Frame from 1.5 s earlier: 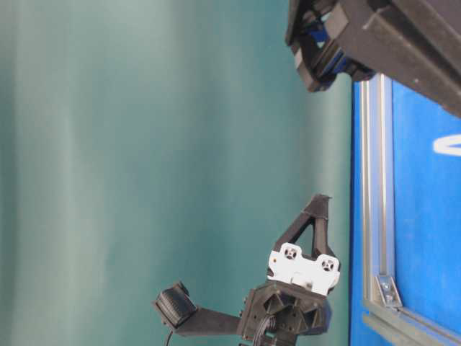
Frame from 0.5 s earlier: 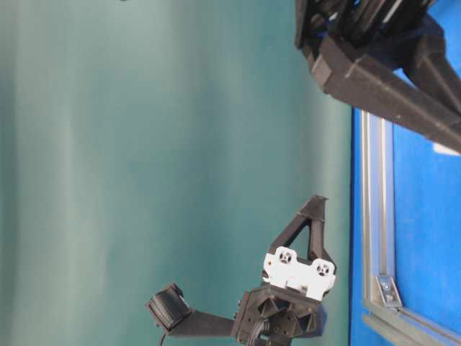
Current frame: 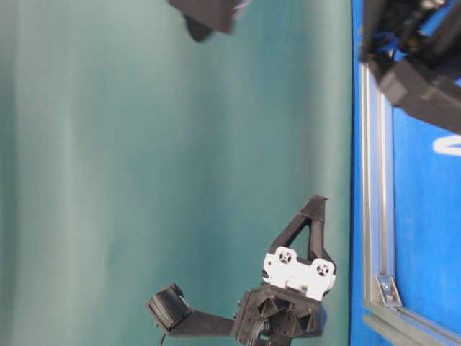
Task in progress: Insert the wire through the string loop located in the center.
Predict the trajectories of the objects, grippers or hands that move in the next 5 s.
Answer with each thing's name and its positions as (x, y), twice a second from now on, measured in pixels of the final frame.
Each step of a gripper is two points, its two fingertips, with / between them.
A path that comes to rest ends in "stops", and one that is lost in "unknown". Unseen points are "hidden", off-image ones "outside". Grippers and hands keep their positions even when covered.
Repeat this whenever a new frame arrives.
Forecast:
right gripper: (460, 162)/(460, 148) outside outside outside (460, 130)/(460, 126) (460, 121)/(460, 117) (460, 120)/(460, 115) (460, 120)/(460, 115) (460, 115)/(460, 110) outside outside

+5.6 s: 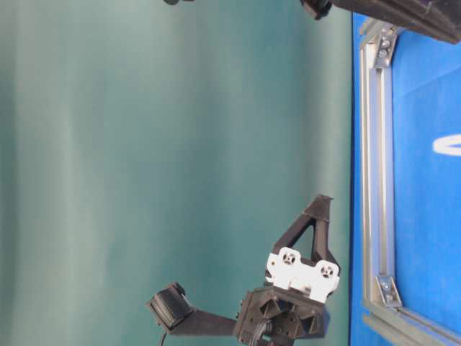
black USB wire: hidden (458, 88) (458, 88) (457, 87) (457, 88) (457, 96) (457, 117) (457, 138) (457, 155) stops
left gripper: (324, 197)/(328, 197) (324, 197)/(328, 197) (324, 197)/(328, 197) (324, 197)/(328, 197) (324, 197)/(328, 197) (324, 197)/(329, 197) (325, 196)/(329, 196) (325, 196)/(329, 196) (328, 197)/(333, 198) (345, 188)/(350, 189) (379, 180)/(386, 182)
right gripper: (457, 40)/(460, 37) (449, 48)/(457, 44) (450, 46)/(457, 42) (448, 46)/(456, 43) (448, 47)/(455, 44) (447, 59)/(455, 55) (447, 89)/(455, 85) (447, 119)/(455, 115) (445, 138)/(456, 132) stops

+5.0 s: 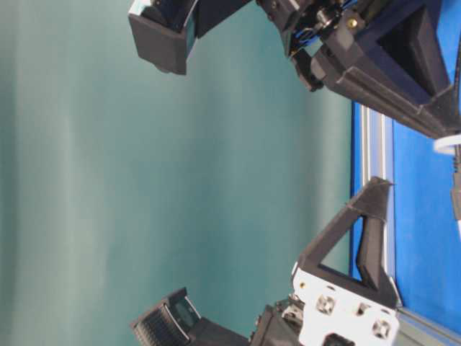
black USB wire: (457, 155) (457, 155) (457, 155) (457, 154) (457, 154) (457, 148) (456, 141) (455, 135) (455, 138) (455, 144) (458, 159)
left gripper: (380, 180)/(387, 182) (406, 187)/(414, 188) (401, 190)/(436, 190) (422, 189)/(447, 192) (444, 189)/(459, 193) (450, 188)/(460, 192) (453, 188)/(460, 191) (456, 188)/(460, 190) (457, 187)/(460, 190) (457, 188)/(460, 190) (460, 193)/(460, 195)
right gripper: (445, 138)/(456, 133) (445, 138)/(456, 133) (445, 138)/(456, 133) (445, 138)/(456, 133) (446, 138)/(457, 133) (445, 139)/(456, 133) (445, 139)/(456, 133) (444, 139)/(455, 133) (437, 141)/(458, 128) (429, 143)/(460, 121) (428, 145)/(460, 120)

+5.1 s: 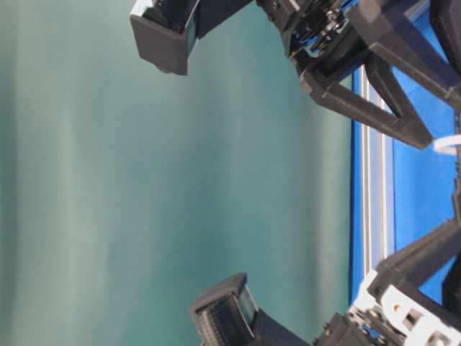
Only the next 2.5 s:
black USB wire: (458, 162) (457, 224) (457, 296) hidden hidden hidden
left gripper: (460, 194)/(460, 196) (458, 239)/(460, 241) outside outside outside outside
right gripper: (427, 145)/(460, 120) (429, 144)/(460, 120) (433, 141)/(460, 117) (433, 139)/(460, 115) (433, 137)/(460, 113) (433, 135)/(460, 110)

